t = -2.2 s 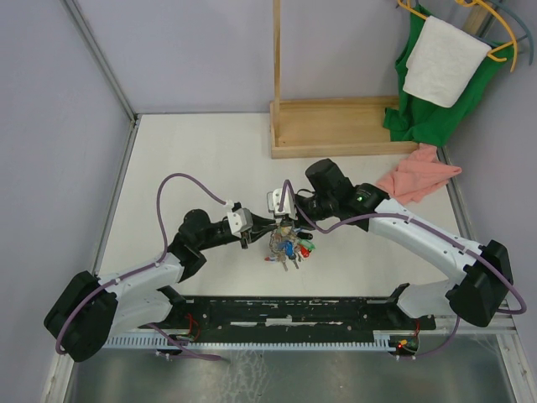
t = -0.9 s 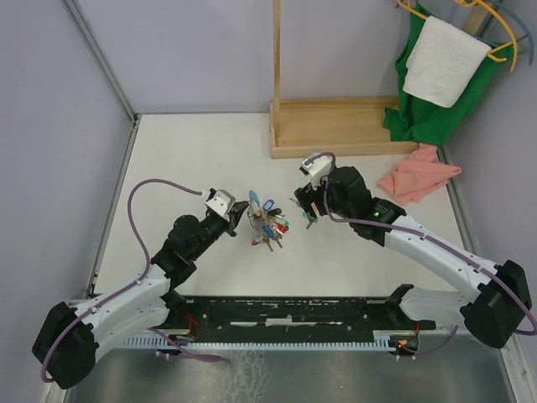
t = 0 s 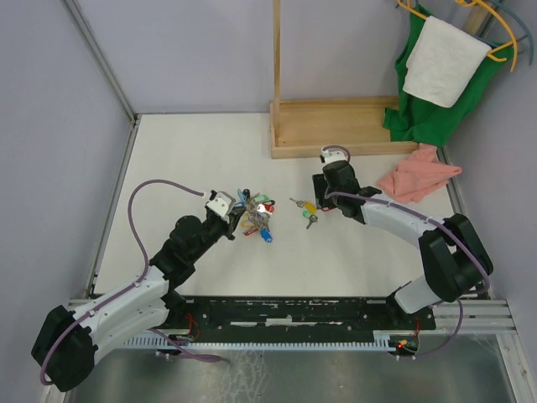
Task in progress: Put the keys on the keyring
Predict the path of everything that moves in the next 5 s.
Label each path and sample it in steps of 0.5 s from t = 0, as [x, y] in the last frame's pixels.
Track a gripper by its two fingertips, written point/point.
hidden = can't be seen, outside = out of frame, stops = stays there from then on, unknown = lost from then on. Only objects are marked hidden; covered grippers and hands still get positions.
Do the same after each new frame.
single key with red tag: [326, 207] hidden hidden [328, 216] [333, 231] [333, 243] [327, 240] hidden hidden hidden hidden
robot's left gripper: [245, 208]/[245, 208] [247, 209]/[247, 209] [248, 210]/[248, 210] [248, 210]/[248, 210] [250, 212]/[250, 212] [252, 213]/[252, 213] stops
robot's right gripper: [319, 198]/[336, 194] [320, 205]/[328, 204] [323, 205]/[323, 205] [329, 206]/[329, 206] [343, 238]/[343, 238] [330, 232]/[330, 232] [320, 229]/[324, 227] [321, 232]/[329, 228] [317, 232]/[324, 228] [319, 230]/[324, 227] [322, 230]/[322, 230]

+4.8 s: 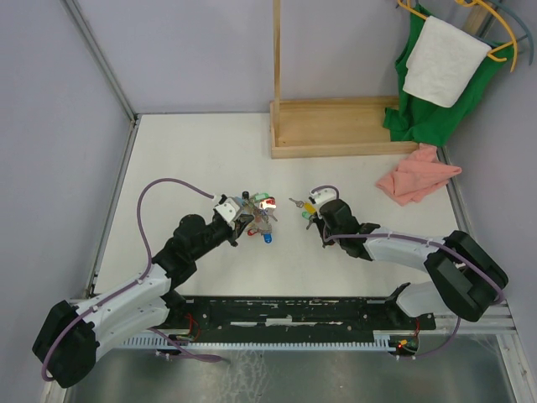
robot's left gripper: [253, 217]/[253, 217] [254, 217]/[254, 217] [249, 231]/[249, 231] [248, 236]/[248, 236] [247, 239]/[247, 239] [249, 238]/[249, 238] [243, 236]/[249, 237] [239, 243]/[245, 243] [245, 243]/[248, 243] [247, 243]/[249, 243] [247, 237]/[247, 237]
robot's right gripper: [322, 230]/[323, 230] [322, 232]/[322, 232] [299, 238]/[314, 227] [271, 239]/[279, 222] [261, 240]/[263, 224] [274, 249]/[280, 231] [274, 245]/[282, 228] [273, 245]/[282, 228] [273, 245]/[282, 228] [273, 246]/[282, 229] [275, 241]/[284, 223]

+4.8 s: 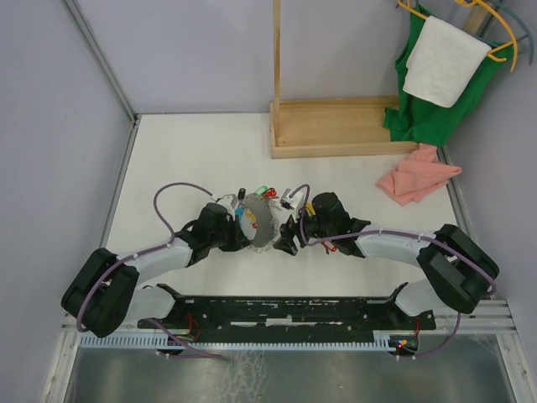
large keyring with colourful tagged keys: [258, 219] [255, 209] [258, 221] [265, 235] [268, 241] [268, 243] [266, 244] [269, 244] stops
robot's left gripper: [248, 243]/[248, 243] [246, 218]/[246, 218] [250, 207]/[250, 207] [266, 218]/[266, 218] [268, 224]/[268, 224] [268, 223]/[268, 223] [267, 222]/[267, 222] [267, 222]/[267, 222] [266, 224]/[266, 224] [267, 227]/[267, 227] [262, 226]/[264, 230]
robot's right gripper: [274, 245]/[283, 228] [276, 230]/[287, 210] [278, 220]/[287, 195] [275, 219]/[278, 201] [273, 226]/[273, 215] [270, 231]/[270, 222] [269, 231]/[269, 224] [267, 227]/[267, 222] [267, 226]/[267, 223] [267, 228]/[267, 228] [274, 226]/[274, 226]

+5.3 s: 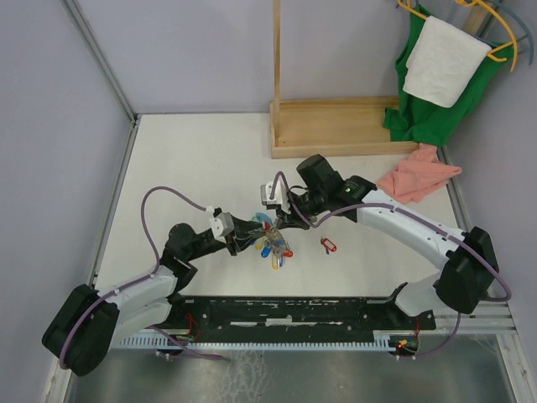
robot's left gripper: [263, 226]/[265, 232] [268, 220]/[270, 226] [272, 221]/[275, 229] [274, 227]/[278, 237] [265, 223]/[270, 232] [268, 220]/[272, 228] [273, 225]/[274, 227] [275, 231]/[275, 231] [273, 240]/[275, 247] [266, 223]/[270, 231] [275, 219]/[277, 227]

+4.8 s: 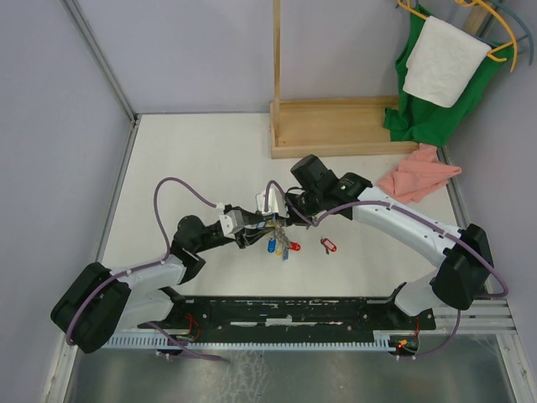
large keyring with colourful tagged keys: [279, 238] [280, 238] [280, 238] [278, 229] [276, 224] stops
robot's left gripper: [273, 219]/[275, 227] [277, 220]/[278, 225] [279, 223]/[279, 223] [270, 224]/[270, 224] [265, 223]/[265, 223] stops
robot's right gripper: [281, 222]/[281, 222] [280, 223]/[280, 223] [281, 223]/[281, 223] [286, 226]/[287, 210] [309, 234]/[317, 226] [320, 236]/[325, 234] [324, 240]/[326, 239] [325, 238]/[325, 238] [319, 239]/[319, 239] [313, 239]/[323, 233] [315, 244]/[322, 239]

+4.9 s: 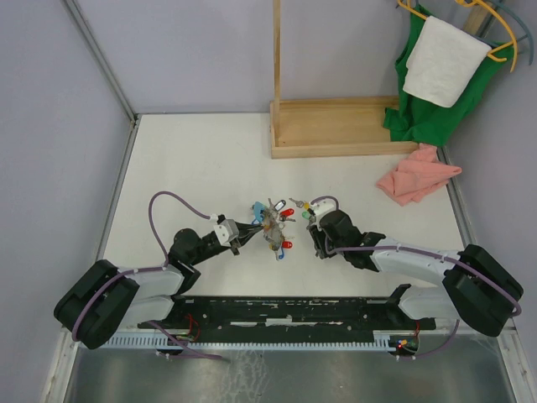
large keyring with colourful tagged keys: [273, 227] [273, 227] [273, 227] [272, 227] [270, 231] [271, 236] [269, 241] [267, 240] stops
single key with red tag: hidden hidden hidden [312, 244] [298, 241] [291, 239] [283, 235] [301, 247] [308, 252] stops
robot's right gripper: [315, 246]/[324, 241] [315, 238]/[320, 235] [316, 238]/[317, 238] [311, 234]/[311, 234] [294, 230]/[294, 230] [284, 233]/[284, 233] [275, 230]/[275, 230] [298, 240]/[298, 240] [304, 240]/[304, 240] stops

